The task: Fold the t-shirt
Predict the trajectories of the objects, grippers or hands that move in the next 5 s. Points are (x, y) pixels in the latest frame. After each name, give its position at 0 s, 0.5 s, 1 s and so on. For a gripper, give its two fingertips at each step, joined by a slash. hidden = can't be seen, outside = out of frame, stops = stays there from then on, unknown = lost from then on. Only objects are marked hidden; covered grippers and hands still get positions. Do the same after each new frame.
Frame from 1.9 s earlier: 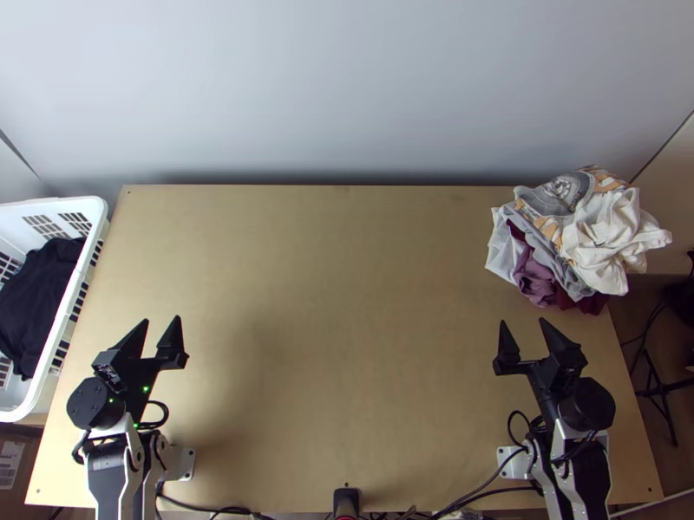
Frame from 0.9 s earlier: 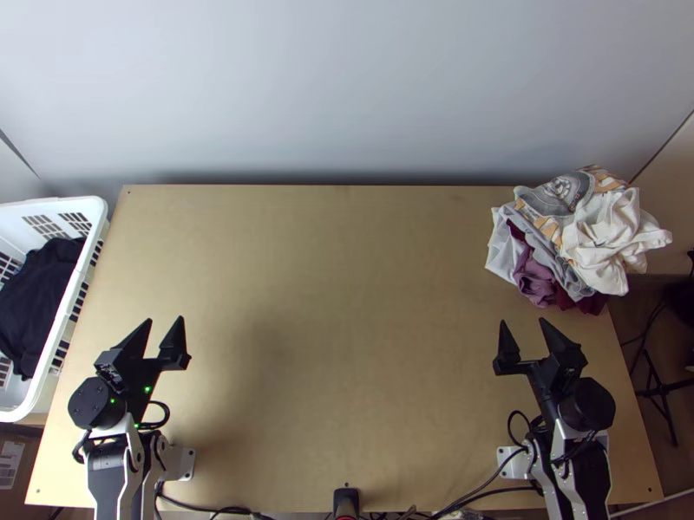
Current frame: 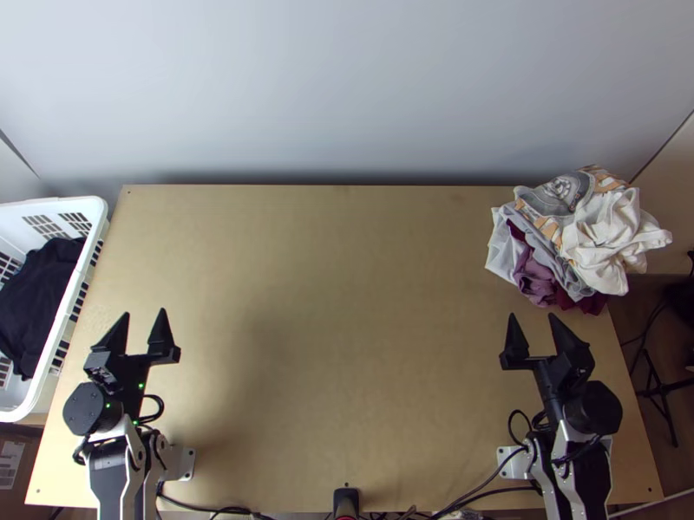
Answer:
robot's left gripper: (131, 313)/(168, 310) (128, 286)/(169, 287) (115, 224)/(154, 220) (135, 187)/(175, 184) (128, 185)/(167, 179) (50, 204)/(87, 189) (11, 223)/(45, 205) (4, 234)/(37, 220) (3, 259)/(36, 247) (38, 273)/(39, 273) (1, 247)/(1, 247)
robot's right gripper: (507, 314)/(548, 313) (514, 277)/(559, 274) (516, 218)/(563, 216) (491, 171)/(536, 168) (466, 170)/(509, 165) (421, 203)/(463, 191) (407, 228)/(447, 214) (409, 247)/(448, 232) (409, 253)/(447, 239) stops

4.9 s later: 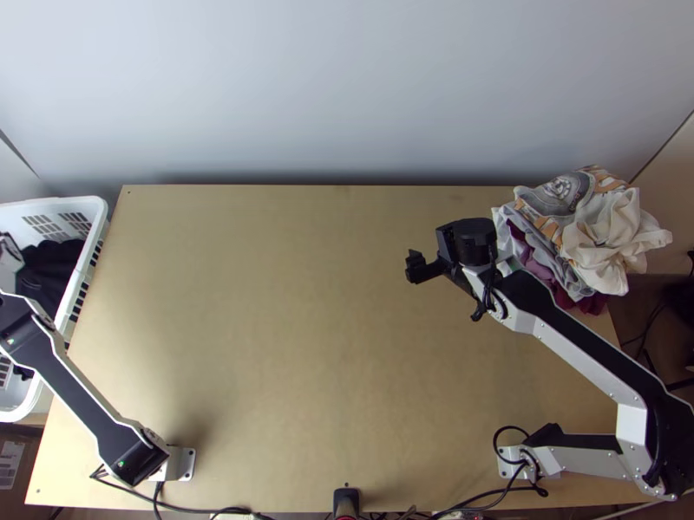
dark navy t-shirt: (36, 296) (59, 259) (99, 234) (180, 268) (259, 308) (338, 347) (354, 355) (354, 355) (354, 355) (354, 355) (346, 351)
robot's left gripper: (18, 262)/(18, 262) outside (108, 192)/(108, 192) (249, 255)/(249, 255) (376, 295)/(376, 295) (400, 305)/(421, 327) (295, 265)/(323, 280) (256, 273)/(290, 289) (241, 289)/(276, 304) (233, 296)/(269, 311) (212, 294)/(249, 307)
robot's right gripper: (406, 251)/(444, 236) (406, 249)/(445, 233) (421, 243)/(462, 229) (457, 255)/(499, 247) (477, 277)/(519, 273) (509, 272)/(550, 276) (499, 293)/(539, 292) (463, 347)/(497, 328) (453, 385)/(477, 355) (446, 400)/(461, 372) (427, 355)/(428, 354)

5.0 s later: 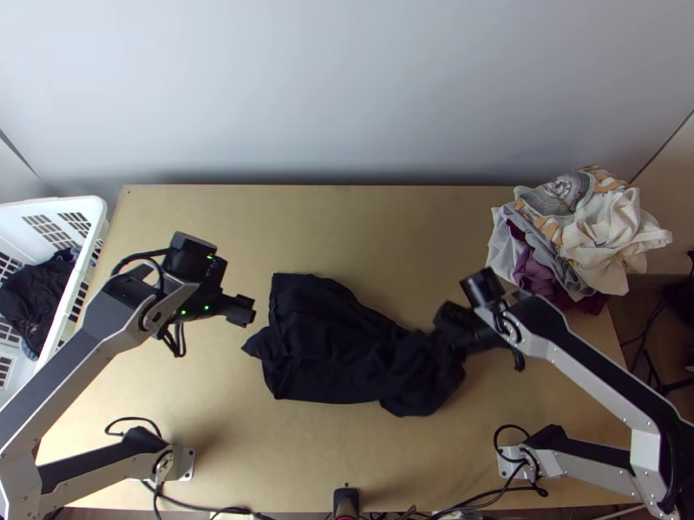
dark navy t-shirt: (346, 351) (340, 322) (337, 308) (337, 307) (337, 307) (339, 307) (334, 306) (317, 301) (301, 291) (292, 285) (294, 281)
robot's left gripper: (212, 294)/(249, 307) (197, 292)/(234, 304) (194, 294)/(230, 306) (228, 304)/(260, 314) (263, 316)/(292, 324) (289, 336)/(289, 336) (275, 321)/(275, 321) (213, 258)/(213, 258) (179, 238)/(179, 238) (178, 244)/(178, 244) (179, 253)/(179, 253)
robot's right gripper: (427, 355)/(428, 354) (392, 268)/(393, 267) (372, 246)/(397, 230) (389, 264)/(419, 245) (397, 269)/(428, 250) (398, 266)/(430, 247) (414, 278)/(446, 263) (410, 277)/(441, 264) (393, 285)/(424, 273) (379, 284)/(393, 278) (395, 264)/(395, 264)

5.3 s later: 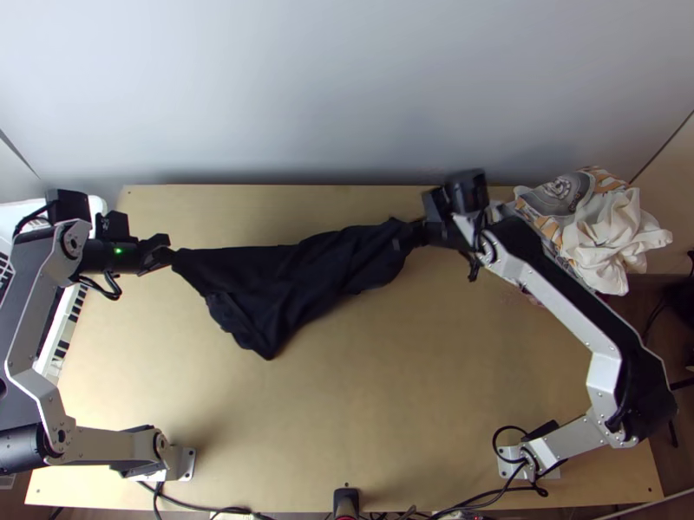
dark navy t-shirt: (295, 277) (304, 254) (346, 240) (397, 229) (435, 249) (377, 282) (325, 298) (316, 307) (310, 306) stops
robot's left gripper: (180, 259)/(180, 259) (166, 253)/(166, 253) (146, 243)/(146, 243) (183, 252)/(183, 252) (285, 320)/(285, 320) (317, 391)/(317, 391) (302, 408)/(302, 408) (285, 383)/(285, 383) (231, 325)/(231, 325) (212, 314)/(212, 314) (212, 316)/(212, 316)
robot's right gripper: (403, 223)/(403, 223) (409, 168)/(409, 168) (434, 163)/(434, 163) (483, 105)/(483, 105) (515, 75)/(515, 75) (343, 135)/(343, 135) (236, 225)/(236, 225) (240, 244)/(271, 229) (333, 247)/(366, 234) (378, 281)/(408, 268) (383, 276)/(414, 263)

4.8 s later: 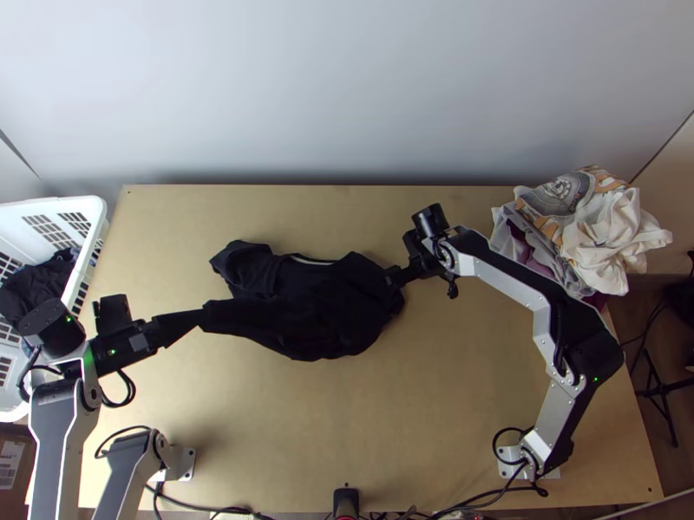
dark navy t-shirt: (307, 303) (307, 304) (306, 300) (301, 279) (299, 286) stops
robot's left gripper: (211, 314)/(211, 314) (213, 318)/(213, 318) (212, 318)/(212, 318) (211, 320)/(211, 320) (212, 322)/(212, 322) (212, 322)/(212, 322) (211, 322)/(211, 322) (212, 324)/(212, 324) stops
robot's right gripper: (388, 280)/(418, 267) (366, 284)/(396, 270) (368, 261)/(369, 260) (344, 205)/(345, 205) (335, 243)/(364, 229) (386, 247)/(419, 239) (374, 261)/(406, 254) (355, 265)/(386, 257) (348, 266)/(375, 258) (357, 267)/(366, 264) (362, 261)/(364, 261)

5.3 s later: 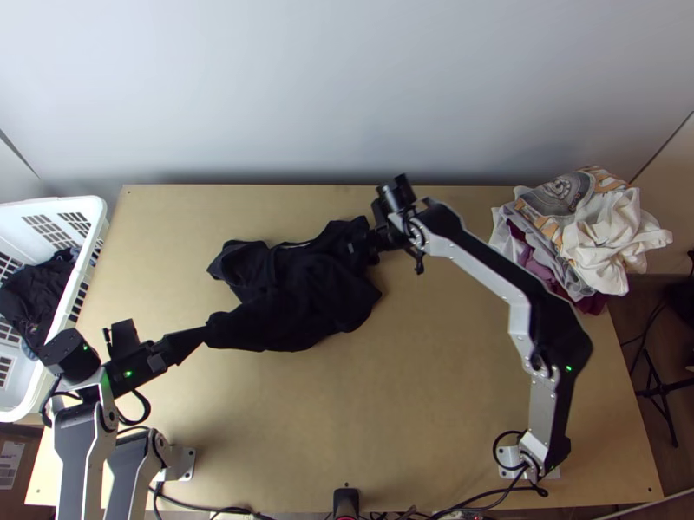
dark navy t-shirt: (300, 288) (309, 282) (316, 276) (316, 277) (316, 279) (316, 279) (316, 279) (312, 277) (292, 275) (261, 274) (255, 274)
robot's left gripper: (215, 330)/(215, 330) (203, 310)/(204, 309) (200, 301)/(200, 293) (281, 307)/(298, 317) (335, 285)/(361, 301) (371, 288)/(397, 311) (370, 286)/(391, 304) (325, 271)/(325, 271) (215, 247)/(215, 247) (116, 237)/(116, 237) (124, 266)/(131, 247)
robot's right gripper: (367, 241)/(367, 241) (384, 182)/(384, 182) (391, 177)/(391, 177) (386, 188)/(386, 188) (380, 196)/(381, 196) (380, 196)/(381, 196) (387, 192)/(388, 192) (396, 188)/(396, 188) stops

